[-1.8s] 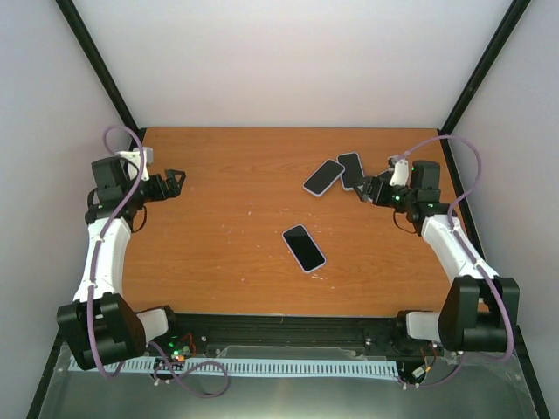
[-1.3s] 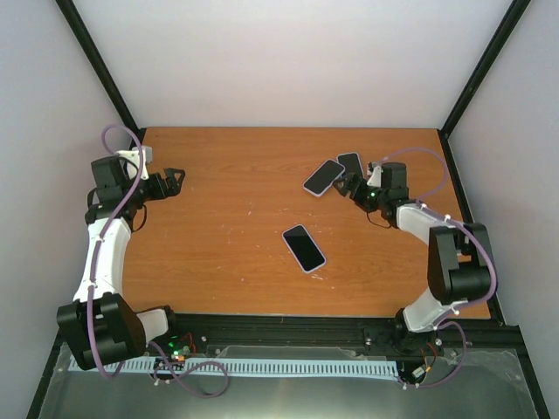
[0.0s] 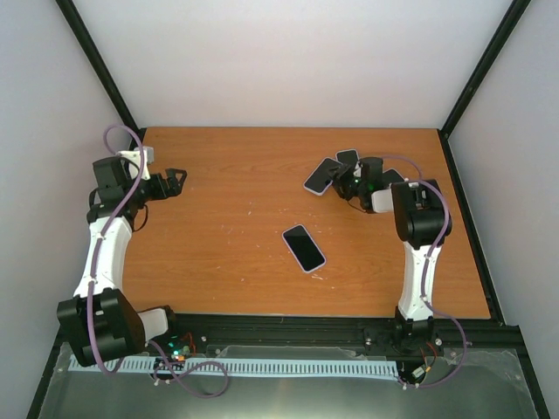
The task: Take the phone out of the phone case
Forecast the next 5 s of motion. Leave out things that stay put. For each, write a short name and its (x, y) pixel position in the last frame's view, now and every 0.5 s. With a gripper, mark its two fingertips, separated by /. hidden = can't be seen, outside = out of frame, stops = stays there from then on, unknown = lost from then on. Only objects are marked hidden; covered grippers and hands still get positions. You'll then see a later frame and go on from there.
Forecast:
black smartphone: (323, 176) (321, 173) (318, 162) (310, 157) (294, 201) (286, 232) (286, 238) (288, 234) (291, 213) (288, 191) (287, 176)
lavender phone case: (323, 176) (321, 173) (318, 162) (310, 157) (294, 201) (286, 232) (286, 238) (288, 234) (291, 213) (288, 191) (287, 176)
robot's left gripper: (159, 177)/(186, 173) (160, 178)/(186, 174) (160, 173)/(187, 172) (168, 152)/(193, 168) (202, 164)/(215, 192) (248, 183)/(250, 211) (267, 205)/(265, 224) (271, 218)/(270, 222) (268, 202)/(268, 205) (255, 170)/(254, 173) (253, 162)/(253, 164)
robot's right gripper: (326, 171)/(331, 182) (325, 173)/(328, 177) (323, 155)/(324, 157) (318, 150)/(320, 150) (298, 202)/(298, 199) (290, 232)/(290, 228) (290, 235)/(290, 231) (291, 231)/(291, 227) (296, 208)/(302, 181) (308, 182)/(312, 161) (308, 167)/(308, 163)

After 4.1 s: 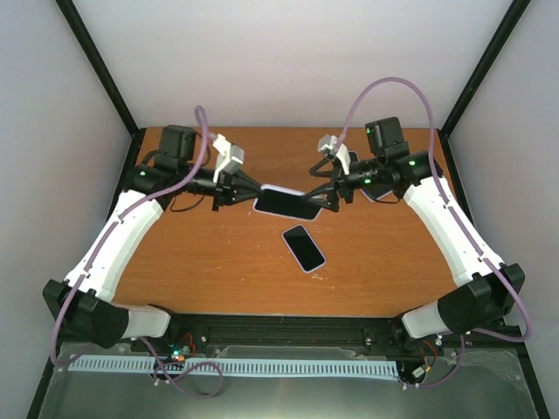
black smartphone: (288, 203) (287, 188) (287, 173) (295, 191) (296, 207) (295, 223) (294, 221) (292, 209) (284, 168) (284, 151) (285, 151)
lavender phone case: (288, 203) (287, 188) (287, 173) (295, 191) (296, 207) (295, 223) (294, 221) (292, 209) (284, 168) (284, 151) (285, 151)
robot's left gripper: (263, 190)/(263, 193) (254, 169)/(254, 171) (253, 162)/(253, 164) (253, 158)/(253, 186) (261, 184)/(260, 210) (271, 206)/(268, 225) (272, 220)/(270, 229) (273, 217)/(273, 220) (263, 178)/(263, 181) (265, 166)/(265, 168) (267, 166)/(267, 168)
robot's right gripper: (303, 199)/(310, 174) (308, 176)/(310, 160) (308, 167)/(308, 165) (313, 185)/(313, 182) (311, 217)/(311, 214) (308, 219)/(308, 216) (307, 215)/(307, 212) (304, 204)/(305, 187) (310, 162)/(317, 143) (305, 145)/(305, 139) (294, 140)/(294, 139)

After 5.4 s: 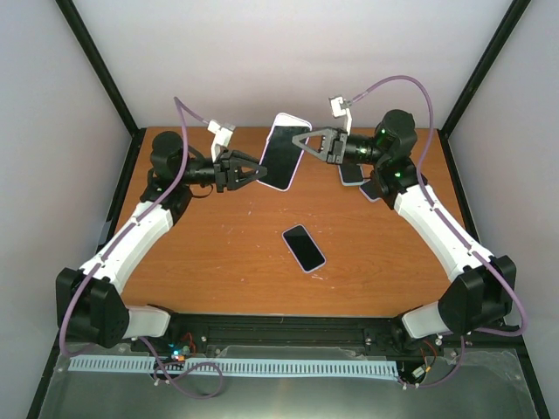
black smartphone: (284, 152) (293, 157) (294, 159) stops
lavender phone case: (284, 152) (293, 157) (294, 159) stops
robot's left gripper: (268, 167)/(267, 171) (266, 177)/(265, 188) (266, 178)/(264, 187) (266, 176)/(264, 185) (267, 179)/(266, 188) (268, 182)/(267, 190) (269, 186)/(268, 192) (268, 182)/(268, 185) (267, 185)/(265, 194) (269, 182)/(268, 188) (269, 180)/(269, 187)
robot's right gripper: (293, 139)/(293, 139) (303, 144)/(302, 144) stops

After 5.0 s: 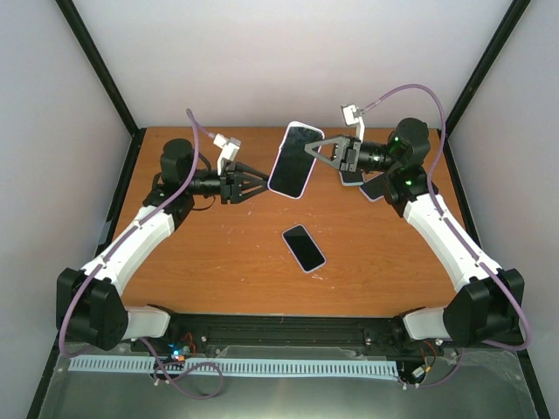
black smartphone: (296, 161) (296, 160) (298, 157) (299, 156) (299, 155) (298, 160) (291, 172) (289, 188) (286, 195) (281, 188) (267, 166)
lavender phone case: (296, 161) (296, 160) (298, 157) (299, 156) (299, 155) (298, 160) (291, 172) (289, 188) (286, 195) (281, 188) (267, 166)
robot's left gripper: (269, 180)/(269, 187) (269, 185)/(267, 194) (271, 180)/(271, 185) (271, 179)/(271, 182) (271, 177)/(271, 180) (271, 180)/(271, 184) (271, 182)/(272, 189) (277, 186)/(276, 194) (280, 193)/(279, 195) (273, 185)/(273, 186) (258, 167)/(259, 166)
robot's right gripper: (305, 147)/(305, 147) (306, 147)/(306, 146) (306, 145)/(306, 145) (308, 144)/(308, 144) (309, 144)/(308, 144) (306, 150)/(306, 149) (297, 164)/(297, 163) (295, 181)/(295, 179) (291, 187)/(291, 185) (288, 179)/(287, 174) (296, 152)/(307, 137)

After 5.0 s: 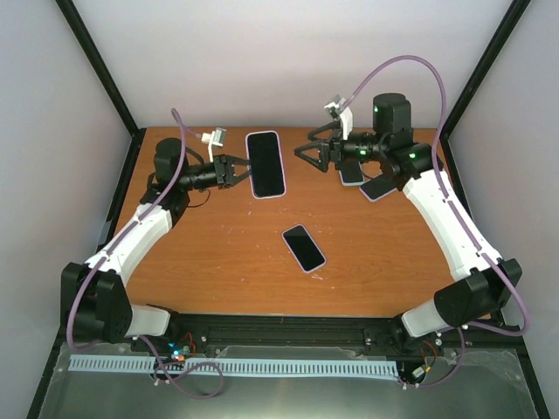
black smartphone: (266, 164) (258, 167) (256, 167) (254, 164) (249, 160) (246, 160) (247, 161) (249, 165) (253, 166) (271, 144) (297, 136)
lavender phone case: (266, 164) (258, 167) (256, 167) (254, 165) (249, 161) (246, 160) (247, 162) (249, 167) (251, 172) (244, 172) (242, 180)
robot's left gripper: (257, 166)/(258, 166) (250, 170)/(250, 167) (249, 171)/(250, 169) (249, 171)/(249, 168) (245, 167)/(246, 165) (245, 169)/(245, 166) (246, 169)/(246, 166) (246, 171)/(247, 169) (248, 175)/(249, 173) (236, 177)/(238, 175) (234, 184)/(236, 182)
robot's right gripper: (295, 152)/(307, 137) (274, 182)/(289, 159) (257, 190)/(269, 167) (257, 185)/(267, 166) (256, 179)/(264, 160) (256, 175)/(262, 160) (258, 171)/(259, 167) (261, 172)/(262, 170) (264, 176)/(266, 173) (290, 158)/(292, 156) (318, 161)/(321, 159)

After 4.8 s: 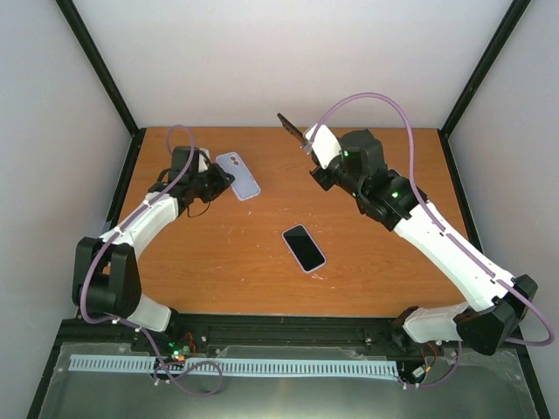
black smartphone: (294, 131) (301, 143) (305, 151) (305, 151) (305, 152) (304, 147) (305, 134) (309, 111) (310, 105) (300, 108) (284, 117)
lavender phone case: (238, 176) (250, 186) (260, 193) (264, 194) (263, 196) stops
robot's left gripper: (231, 180)/(233, 178) (243, 187)/(245, 185) (253, 199)/(254, 198) (257, 196)/(258, 195) (256, 198)/(258, 197) (246, 200)/(260, 193) (238, 166)/(258, 159) (230, 121)/(250, 120) (233, 107)/(246, 105) (243, 119)/(247, 108) (251, 121)/(252, 112)
robot's right gripper: (312, 149)/(315, 147) (323, 164)/(325, 161) (322, 166)/(324, 164) (323, 167)/(325, 165) (323, 168)/(325, 165) (322, 168)/(324, 166) (324, 150)/(327, 147) (330, 130)/(332, 127) (336, 109)/(339, 106) (309, 131)/(310, 129) (298, 134)/(298, 132)

